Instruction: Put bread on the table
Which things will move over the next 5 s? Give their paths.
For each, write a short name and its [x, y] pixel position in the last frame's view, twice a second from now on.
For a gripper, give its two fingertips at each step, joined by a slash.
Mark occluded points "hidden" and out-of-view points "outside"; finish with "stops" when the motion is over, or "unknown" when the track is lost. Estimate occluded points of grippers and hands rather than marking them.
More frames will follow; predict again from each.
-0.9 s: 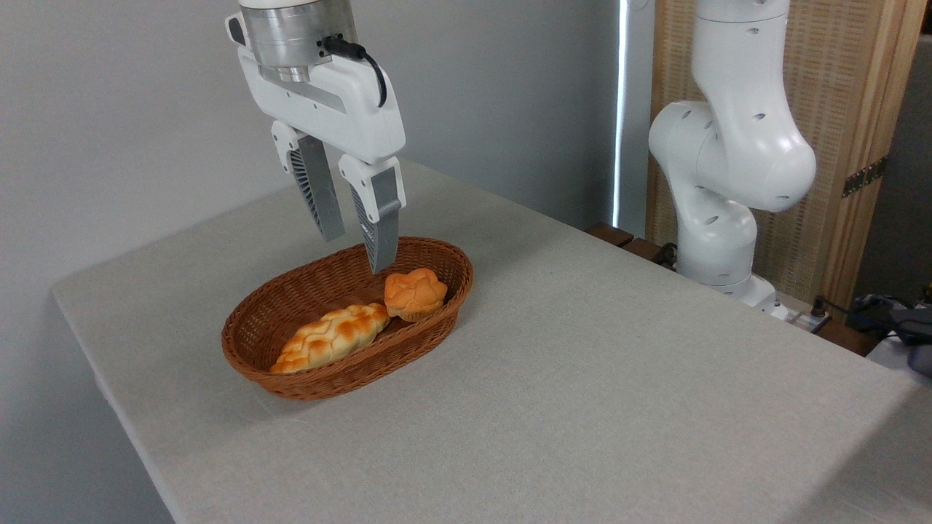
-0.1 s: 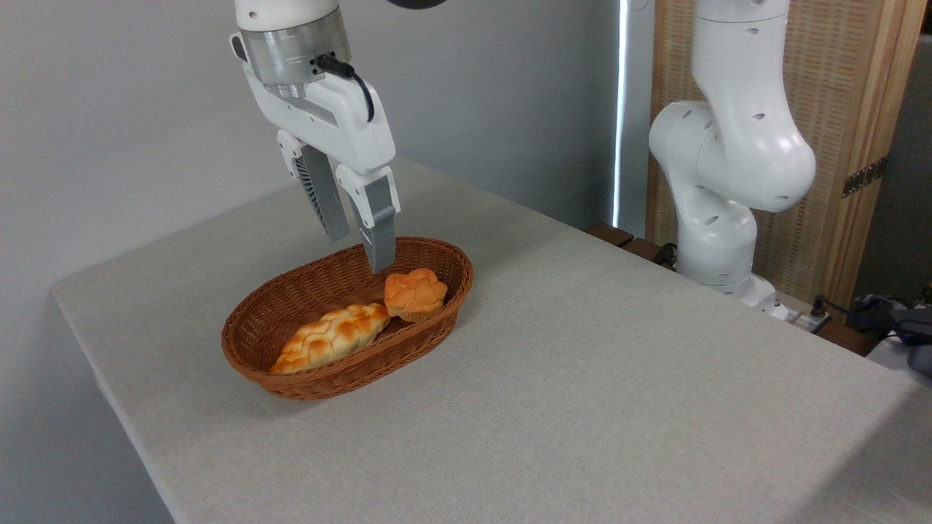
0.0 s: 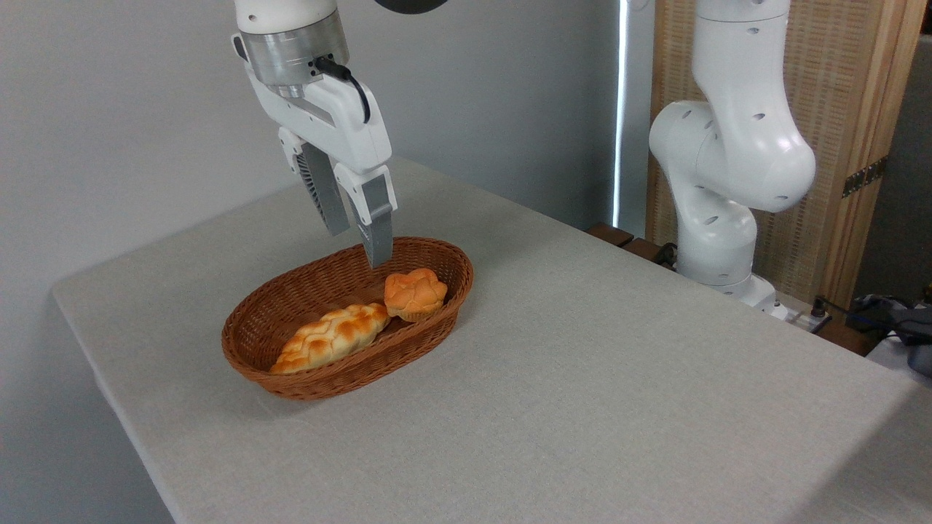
round orange bread roll: [415, 294] [415, 294] [415, 294] [414, 294] [414, 294] [415, 295] [415, 295] [415, 295] [413, 291] [389, 266] [376, 341]
robot gripper: [339, 231]/[380, 263] [361, 238]/[391, 269] [394, 261]/[420, 291] [397, 268]/[421, 298] [400, 274]/[423, 305] [403, 275]/[426, 306] [403, 276]/[425, 307] [405, 280]/[423, 304] [403, 275]/[419, 296] [379, 249]/[397, 268] [361, 321]/[391, 342]

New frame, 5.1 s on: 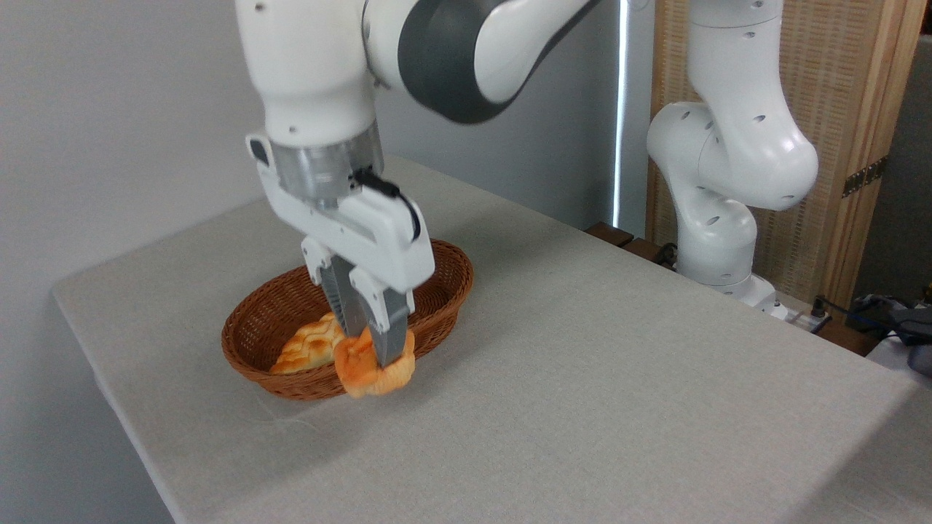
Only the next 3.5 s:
round orange bread roll: [374, 361] [358, 422] [355, 430] [351, 439] [348, 447] stops
robot gripper: [358, 341]/[390, 362] [339, 399]/[376, 429] [338, 369]/[382, 401] [337, 339]/[387, 373] [336, 309]/[393, 345] [350, 230]/[399, 261] [361, 242]/[412, 269] [358, 242]/[411, 269]

